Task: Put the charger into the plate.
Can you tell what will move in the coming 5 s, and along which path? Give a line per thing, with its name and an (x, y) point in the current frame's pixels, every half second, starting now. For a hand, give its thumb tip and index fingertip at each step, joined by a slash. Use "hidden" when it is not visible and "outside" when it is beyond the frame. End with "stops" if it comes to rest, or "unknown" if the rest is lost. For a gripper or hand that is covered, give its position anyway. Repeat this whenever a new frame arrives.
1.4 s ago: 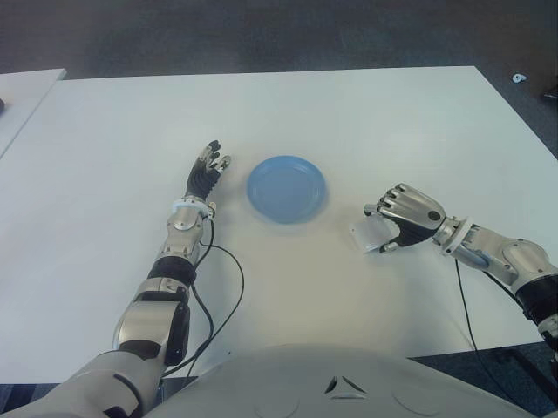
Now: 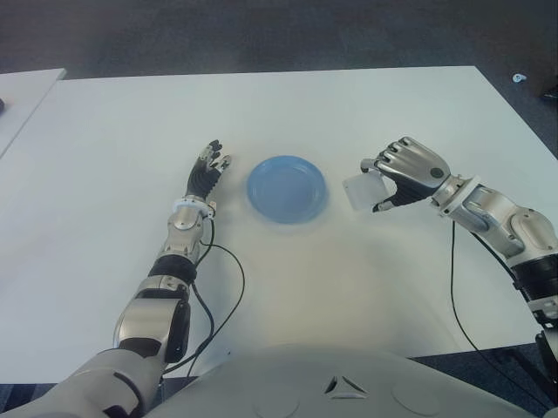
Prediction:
white charger: (365, 191) (341, 161) (323, 154) (310, 156) (301, 158) (299, 162) (291, 170) (278, 182) (274, 185) stops
left robot hand: (228, 159)/(215, 142) (230, 157)/(217, 141) (231, 158)/(218, 142) (235, 158)/(223, 143) (239, 160)/(226, 144) (241, 160)/(228, 144) stops
right robot hand: (375, 209)/(364, 170) (350, 180)/(340, 141) (331, 173)/(323, 135) (318, 173)/(311, 138) (308, 175)/(302, 140) (305, 178)/(301, 144) (300, 176)/(295, 140) (292, 170)/(284, 132) (294, 160)/(288, 121) (315, 139)/(319, 96) (332, 136)/(342, 94)

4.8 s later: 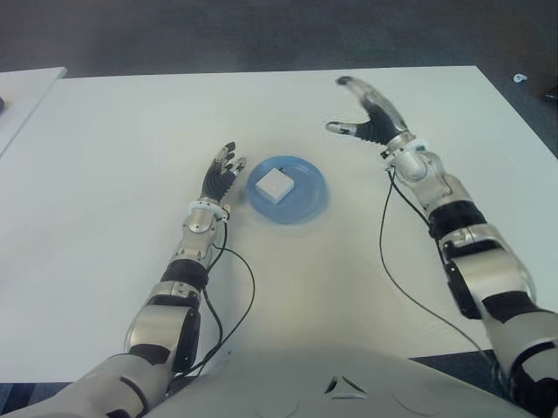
left robot hand: (243, 160)/(232, 144) (242, 160)/(231, 143) (241, 159)/(230, 143) (239, 160)/(229, 143) (237, 160)/(228, 144) (236, 161)/(226, 144) (235, 162)/(225, 144) (228, 168)/(216, 150) (218, 177)/(202, 159) (208, 178)/(191, 159) (201, 178)/(183, 159)
right robot hand: (328, 126)/(337, 81) (337, 150)/(350, 113) (347, 173)/(363, 145) (345, 176)/(358, 150) (344, 179)/(354, 155) (345, 175)/(357, 153) (347, 171)/(359, 151) (346, 166)/(357, 149) (342, 161)/(352, 145) stops

